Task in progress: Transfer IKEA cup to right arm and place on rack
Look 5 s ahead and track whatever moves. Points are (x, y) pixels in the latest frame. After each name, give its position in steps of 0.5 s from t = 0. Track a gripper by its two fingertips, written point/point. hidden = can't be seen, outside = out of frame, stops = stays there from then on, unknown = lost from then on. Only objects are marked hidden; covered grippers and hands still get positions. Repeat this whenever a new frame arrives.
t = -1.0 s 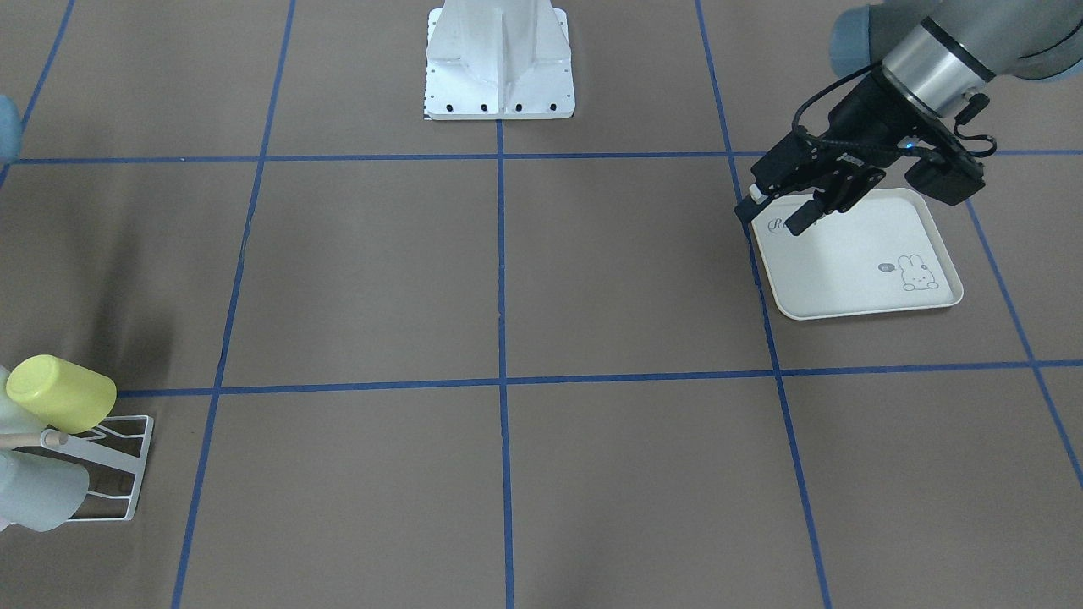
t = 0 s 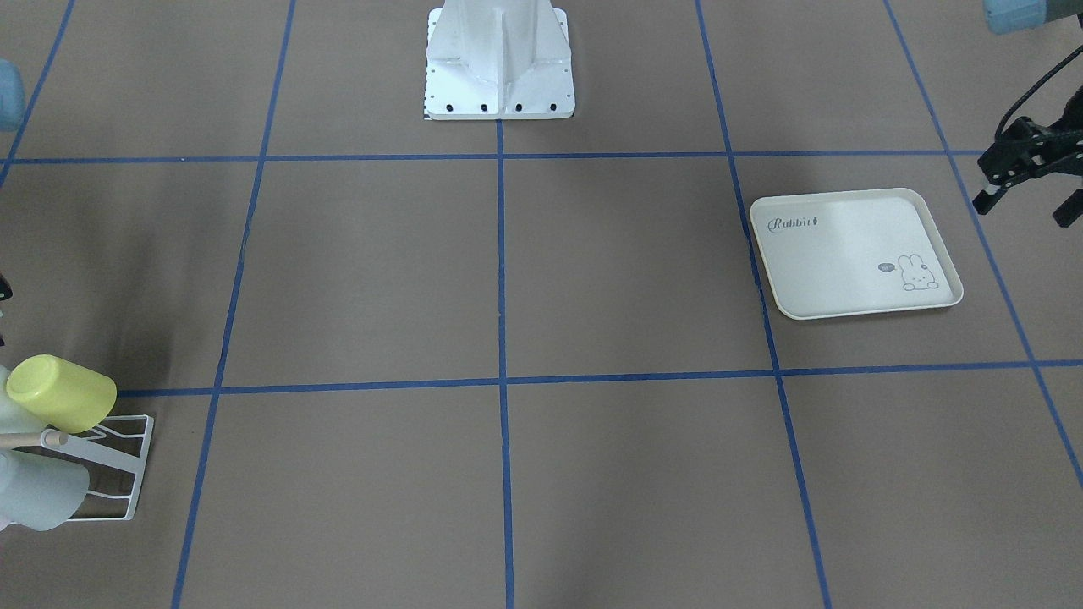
robot's left gripper: outside/(1017, 198) outside/(1061, 156) outside outside outside stops
robot's right gripper: (6, 337)/outside (18, 303)/outside outside outside outside outside outside outside outside stops

